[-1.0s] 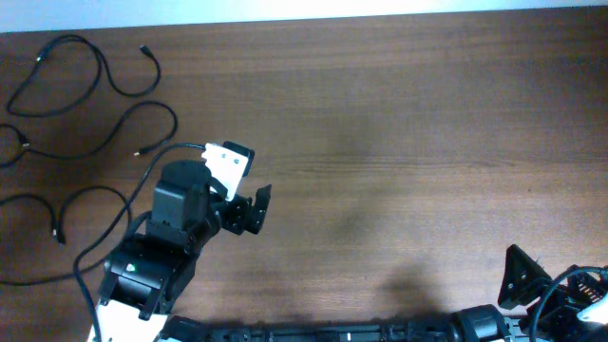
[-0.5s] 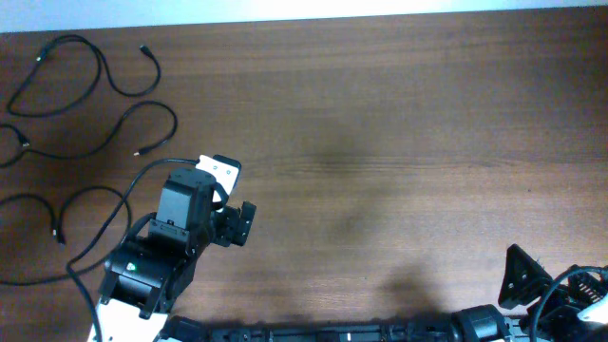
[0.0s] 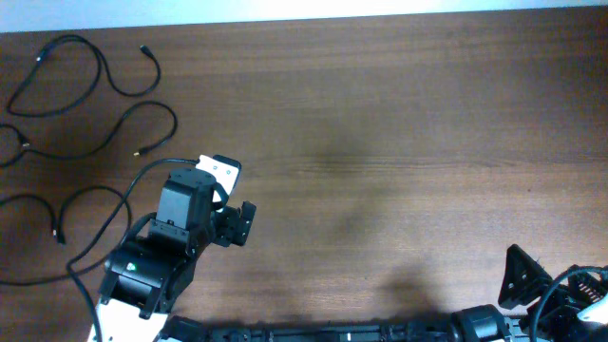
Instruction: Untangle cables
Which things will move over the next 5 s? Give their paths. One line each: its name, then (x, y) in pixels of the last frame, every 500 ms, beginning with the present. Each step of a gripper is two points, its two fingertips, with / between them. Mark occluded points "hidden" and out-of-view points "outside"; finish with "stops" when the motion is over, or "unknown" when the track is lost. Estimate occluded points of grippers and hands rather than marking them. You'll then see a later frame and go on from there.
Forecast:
left gripper: (199, 184)/(255, 206) (199, 184)/(255, 206) (199, 184)/(255, 206) (199, 184)/(255, 206) (199, 184)/(255, 206) (199, 184)/(255, 206) (199, 184)/(255, 206) (199, 184)/(255, 206) (194, 192)/(249, 210) (186, 188)/(241, 199) (155, 196)/(211, 194)
right gripper: (513, 245)/(574, 266) (472, 207)/(533, 213) (452, 193)/(512, 193) (442, 189)/(500, 187) (434, 185)/(490, 182) stops

